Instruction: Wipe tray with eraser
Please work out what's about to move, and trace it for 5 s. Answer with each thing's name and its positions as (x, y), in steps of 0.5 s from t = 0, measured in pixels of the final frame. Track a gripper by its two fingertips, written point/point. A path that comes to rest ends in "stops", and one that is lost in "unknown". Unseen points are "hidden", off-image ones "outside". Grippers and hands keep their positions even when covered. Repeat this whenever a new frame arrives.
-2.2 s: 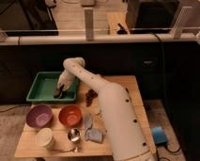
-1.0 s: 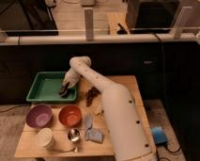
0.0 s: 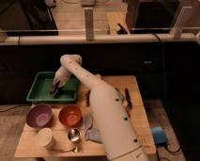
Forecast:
black eraser: (54, 91) (58, 93) (62, 95) (64, 93) (60, 91) (55, 90) (53, 93) (57, 95) (62, 94) (60, 94) (55, 94)
robot's right gripper: (58, 86)/(53, 84) (59, 88)/(55, 86) (66, 90)/(62, 87) (68, 88)/(64, 85) (66, 84)/(61, 82) (58, 84)/(53, 82) (55, 87)/(50, 85) (61, 90)/(56, 88) (67, 90)/(62, 87) (67, 86)/(63, 83) (58, 84)/(53, 82)

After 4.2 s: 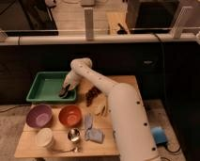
black eraser: (64, 94) (58, 94) (53, 94) (52, 95) (59, 95) (61, 93) (56, 91) (51, 93) (57, 95) (59, 95) (59, 95)
robot's right gripper: (68, 89)/(63, 86) (64, 85)/(60, 82) (55, 86)/(50, 84) (56, 91)/(51, 89) (64, 90)/(60, 88) (66, 87)/(62, 84) (57, 85)/(53, 83) (54, 87)/(48, 86) (62, 90)/(55, 87) (60, 89)/(59, 88) (60, 89)/(59, 88)

